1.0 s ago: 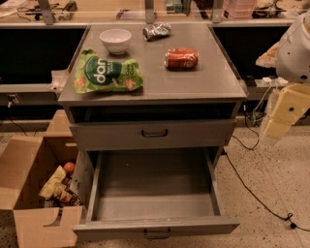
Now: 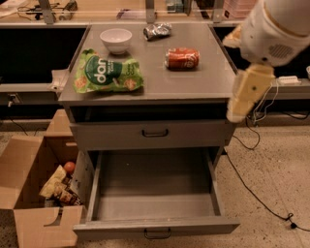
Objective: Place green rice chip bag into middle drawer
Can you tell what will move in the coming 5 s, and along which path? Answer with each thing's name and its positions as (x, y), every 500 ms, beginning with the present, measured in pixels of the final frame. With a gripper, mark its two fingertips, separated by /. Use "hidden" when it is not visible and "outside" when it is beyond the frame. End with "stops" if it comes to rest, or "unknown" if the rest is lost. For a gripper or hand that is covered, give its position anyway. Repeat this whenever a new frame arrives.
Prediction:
green rice chip bag: (107, 73) (107, 73) (107, 73) (107, 73) (107, 73) (106, 73) (106, 73) (104, 74) (98, 76) (95, 62) (102, 54)
robot gripper: (223, 43)/(234, 120) (196, 39)/(207, 112) (169, 35)/(180, 105) (147, 32)/(158, 95) (140, 31)/(147, 89) (133, 35)/(137, 88) (123, 45)/(126, 90) (114, 55)/(115, 88) (105, 63)/(104, 78) (106, 52)/(108, 68) (115, 46)/(117, 62)

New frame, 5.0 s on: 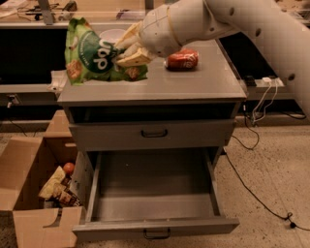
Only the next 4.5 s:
green rice chip bag: (102, 54) (102, 69) (109, 110) (115, 132) (121, 154) (123, 175) (117, 193) (119, 191) (121, 190) (121, 200)
robot gripper: (115, 46)/(117, 62) (114, 59)/(117, 75) (119, 97)/(123, 110) (124, 120)/(128, 132) (128, 143)/(132, 153) (130, 165)/(133, 175) (125, 187)/(125, 196) (127, 187)/(127, 195) (129, 186)/(127, 194) (130, 182)/(127, 197)

